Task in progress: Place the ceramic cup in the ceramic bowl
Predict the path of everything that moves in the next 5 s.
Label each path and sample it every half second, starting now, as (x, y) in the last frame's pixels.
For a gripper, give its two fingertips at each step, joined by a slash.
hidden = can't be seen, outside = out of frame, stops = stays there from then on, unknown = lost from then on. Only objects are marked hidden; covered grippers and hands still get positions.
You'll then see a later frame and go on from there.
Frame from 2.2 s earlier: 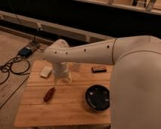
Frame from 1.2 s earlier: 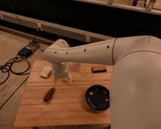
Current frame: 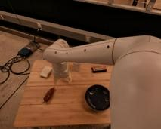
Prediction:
translucent white cup: (77, 64) (77, 64) (77, 64) (77, 64) (77, 64) (77, 64) (77, 64) (77, 64) (77, 65) (77, 68) (76, 71)
robot's right gripper: (56, 85)/(72, 83) (56, 85)/(72, 83) (61, 79)/(76, 78) (68, 67)/(82, 68) (72, 62)/(86, 63) (75, 60)/(88, 62) (76, 61)/(88, 64) (77, 64)/(88, 66) (81, 66)/(83, 66) (81, 67)/(82, 67) (81, 72)/(82, 72)

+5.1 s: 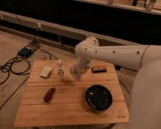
translucent white cup: (76, 72) (82, 77) (89, 84) (89, 84) (90, 82) (89, 80) (92, 82) (96, 87) (98, 89) (98, 90) (98, 91)
robot's right gripper: (82, 73)/(83, 73) (89, 80)/(90, 80) (96, 88)/(97, 88) (96, 88)/(97, 88) (96, 88)/(97, 88) (95, 84)/(96, 85) (98, 86)/(99, 86) (102, 91)/(103, 92) (103, 93)/(104, 94) (98, 92)/(108, 99) (97, 89)/(111, 100)

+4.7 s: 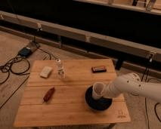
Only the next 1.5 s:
robot's right gripper: (98, 91)/(111, 100) (97, 88)/(111, 99) (96, 84)/(112, 94) (93, 78)/(110, 85)

